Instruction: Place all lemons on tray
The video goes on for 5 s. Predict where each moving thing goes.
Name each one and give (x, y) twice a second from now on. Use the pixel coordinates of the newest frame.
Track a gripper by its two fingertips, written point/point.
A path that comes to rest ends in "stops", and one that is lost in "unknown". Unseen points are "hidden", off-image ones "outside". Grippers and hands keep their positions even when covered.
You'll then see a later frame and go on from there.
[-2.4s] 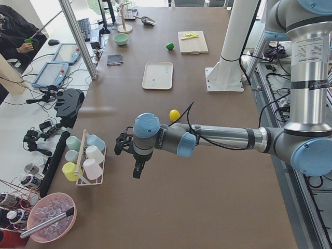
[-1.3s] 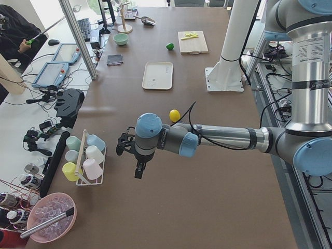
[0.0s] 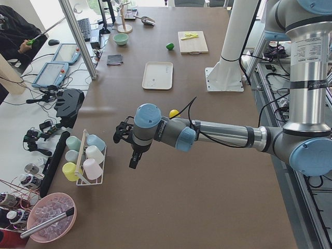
left gripper: (132, 168)/(133, 167) (132, 156)/(132, 154) (137, 142)/(136, 140) (145, 128)/(145, 126) (154, 115)/(153, 113) (160, 112)/(159, 109) (163, 113)/(162, 110) (164, 116)/(163, 113) (164, 120)/(164, 116) (167, 117)/(167, 114) (170, 115)/(170, 111)
right gripper: outside outside outside outside (161, 15)/(160, 13) (161, 19)/(159, 17) (160, 23)/(159, 21) (161, 27)/(159, 24) (161, 30)/(159, 27) (160, 32)/(159, 29) (159, 34)/(158, 31)

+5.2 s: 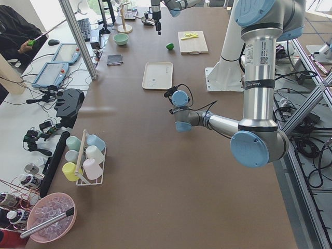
green lime: (170, 46) (170, 46) (170, 46) (170, 46) (170, 46) (170, 46) (168, 47) (166, 48) (163, 49) hidden hidden
left gripper: (171, 114)/(171, 110) (166, 104)/(167, 101) (161, 95)/(162, 91) (156, 86)/(157, 82) (156, 84)/(157, 80) (156, 82)/(157, 79) (157, 82)/(158, 78) (158, 83)/(159, 78) (159, 83)/(160, 77) (156, 83)/(157, 78) (150, 82)/(151, 78)
right gripper: (159, 35)/(158, 32) (163, 39)/(161, 36) (166, 43)/(165, 39) (170, 46)/(168, 43) (171, 47)/(170, 44) (172, 48)/(171, 45) (171, 49)/(170, 46) (168, 49)/(167, 47) (165, 50)/(165, 47) (164, 53)/(163, 50) (162, 57)/(161, 55)

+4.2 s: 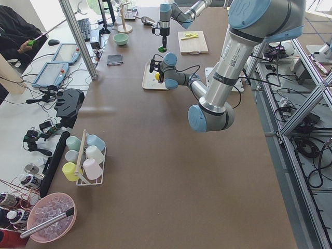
green lime: (162, 49) hidden hidden hidden hidden hidden hidden hidden (157, 65) stops
left gripper: (160, 83)/(161, 77) (154, 82)/(155, 78) (148, 82)/(149, 78) (142, 81)/(144, 78) (139, 86)/(140, 84) (136, 96)/(137, 94) (131, 115)/(132, 113) (127, 134)/(128, 132) (126, 151)/(127, 149) (130, 167)/(131, 164) (136, 174)/(136, 171)
right gripper: (164, 50)/(164, 48) (163, 55)/(162, 52) (162, 59)/(161, 56) (160, 63)/(159, 60) (159, 55)/(159, 53) (159, 46)/(159, 43) (160, 33)/(160, 31) (162, 20)/(161, 18) (162, 13)/(161, 11) outside outside

